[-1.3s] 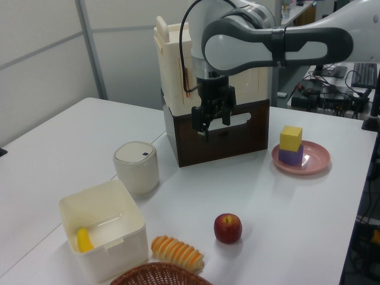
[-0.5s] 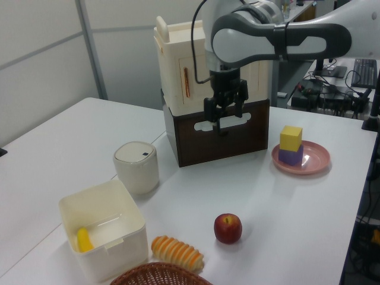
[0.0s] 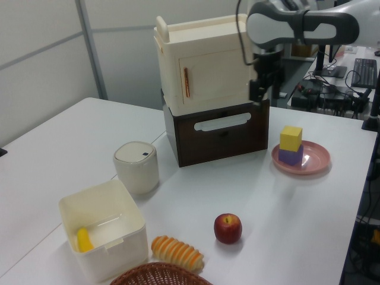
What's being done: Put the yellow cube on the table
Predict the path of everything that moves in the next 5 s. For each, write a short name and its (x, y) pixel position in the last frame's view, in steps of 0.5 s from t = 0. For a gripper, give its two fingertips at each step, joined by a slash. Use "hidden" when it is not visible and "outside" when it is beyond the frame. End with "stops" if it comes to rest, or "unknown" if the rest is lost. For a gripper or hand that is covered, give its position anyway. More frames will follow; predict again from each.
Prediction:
yellow cube: (291, 138) (291, 138) (291, 138) (291, 138) (290, 137) (271, 138) (236, 154) (212, 185) (213, 199) (221, 199) (221, 199)
gripper: (275, 99)/(259, 112) (304, 100)/(292, 111) (302, 123)/(290, 134) (300, 127)/(290, 138) (297, 134)/(291, 141) (285, 127)/(279, 134) (246, 145)/(237, 152) (213, 180)/(202, 190) (215, 174)/(196, 189) (216, 145)/(197, 159) (224, 129)/(204, 143)

